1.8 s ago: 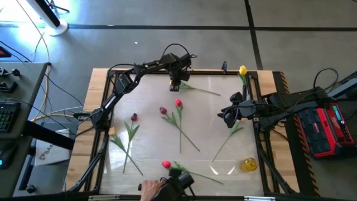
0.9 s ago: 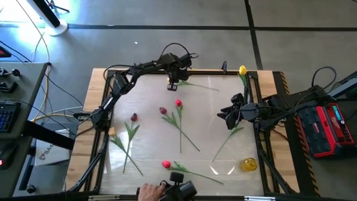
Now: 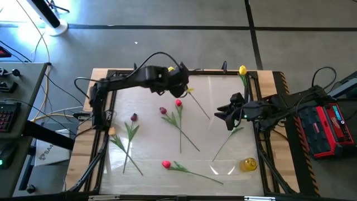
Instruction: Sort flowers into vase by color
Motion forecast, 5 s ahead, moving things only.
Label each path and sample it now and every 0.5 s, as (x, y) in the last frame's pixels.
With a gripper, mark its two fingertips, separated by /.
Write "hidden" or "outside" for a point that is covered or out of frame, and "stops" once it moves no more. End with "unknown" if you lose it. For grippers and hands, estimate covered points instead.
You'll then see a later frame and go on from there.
yellow tulip: (187, 91) (190, 94) (193, 100) (196, 106) (198, 106) (197, 103) (204, 88) (210, 81) (214, 82) (235, 78) (259, 69)
robot's left gripper: (175, 75)/(175, 75) (175, 74)/(175, 74) (186, 80)/(186, 80) (191, 86)/(191, 86) (194, 86)/(194, 86) (195, 85)/(194, 86) (192, 80)/(192, 86) (176, 69)/(176, 78) stops
robot's right gripper: (215, 114)/(217, 110) (211, 112)/(212, 108) (209, 105)/(208, 101) (204, 107)/(200, 102) (199, 111)/(196, 106) (198, 108)/(197, 107) (202, 90)/(202, 90) (208, 87)/(208, 87) (209, 87)/(209, 87) (231, 84)/(231, 84) (256, 75)/(256, 75)

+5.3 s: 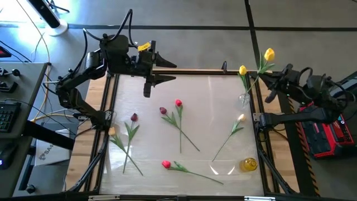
yellow tulip: (261, 69) (268, 63) (261, 70) (259, 73) (254, 77) (254, 77) (253, 80) (253, 80) (251, 81) (248, 83) (247, 84)
robot's right gripper: (257, 73)/(257, 73) (263, 68)/(263, 68) (257, 73)/(257, 73) (257, 75)/(257, 75) (254, 79)/(254, 79) (254, 79)/(254, 79) (250, 81)/(250, 81) (251, 81)/(251, 81) (250, 82)/(250, 82) (249, 82)/(252, 81) (250, 79)/(253, 78)

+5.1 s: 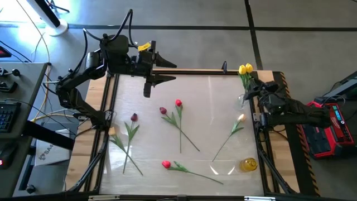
robot's right gripper: (250, 78)/(254, 78) (254, 74)/(257, 73) (255, 74)/(257, 72) (250, 78)/(252, 76) (239, 81)/(240, 78) (228, 86)/(228, 83) (218, 94)/(218, 91) (217, 104)/(216, 101) (208, 117)/(208, 115) (203, 115)/(204, 113) (209, 116)/(212, 116)

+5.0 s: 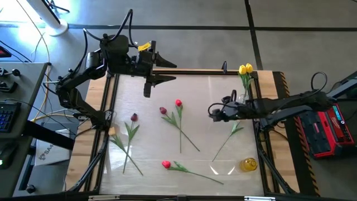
robot's left gripper: (176, 67)/(176, 77) (176, 67)/(176, 77) (176, 67)/(176, 77) (180, 69)/(179, 78) (163, 90)/(166, 95) (142, 120)/(146, 121) (126, 140)/(131, 140) (118, 148)/(127, 147) (121, 151)/(129, 150) (126, 152)/(134, 151) (123, 150)/(131, 149)
robot's right gripper: (209, 116)/(212, 116) (208, 122)/(211, 123) (205, 125)/(208, 125) (198, 126)/(201, 126) (195, 120)/(196, 119) (194, 119)/(196, 118) (197, 123)/(198, 122) (200, 126)/(201, 125) (202, 130)/(204, 129) (203, 132)/(205, 130) (204, 135)/(205, 133)

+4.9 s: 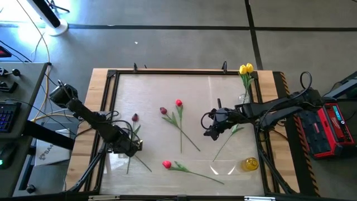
peach tulip: (128, 150) (128, 149) (128, 148) (130, 150) (132, 149) (136, 141) (147, 130) (162, 118) (169, 111) (170, 107) (171, 100)
robot's left gripper: (125, 152)/(133, 151) (122, 146)/(130, 145) (120, 145)/(128, 145) (125, 143)/(129, 143) (131, 144)/(132, 144) (130, 138)/(131, 139) (152, 126)/(152, 126) (166, 116)/(166, 116) (172, 110)/(172, 110) (169, 105)/(169, 105) (173, 101)/(173, 101)
robot's right gripper: (204, 135)/(205, 133) (204, 135)/(205, 133) (204, 135)/(206, 134) (204, 134)/(205, 133) (203, 134)/(204, 133) (203, 137)/(205, 135) (201, 138)/(202, 137) (199, 137)/(200, 135) (196, 132)/(196, 130) (195, 126)/(196, 124) (206, 109)/(207, 107)

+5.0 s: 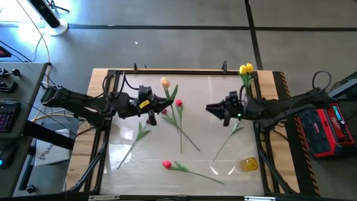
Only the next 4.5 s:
peach tulip: (171, 100) (182, 93) (197, 88) (209, 77) (215, 79) (215, 78) (219, 76) (239, 73) (251, 74) (262, 76)
robot's left gripper: (173, 101)/(173, 101) (185, 95)/(185, 95) (200, 88)/(200, 89) (212, 78)/(212, 79) (216, 80)/(216, 80) (216, 82)/(216, 82) (203, 75)/(204, 80) (179, 74)/(181, 79) (168, 82)/(170, 87) (166, 83)/(169, 88)
robot's right gripper: (206, 109)/(207, 107) (211, 103)/(211, 101) (220, 102)/(220, 98) (215, 94)/(216, 87) (210, 92)/(211, 87) (206, 91)/(206, 91) (216, 83)/(216, 83) (231, 77)/(231, 77) (242, 75)/(242, 75) (256, 74)/(256, 74)

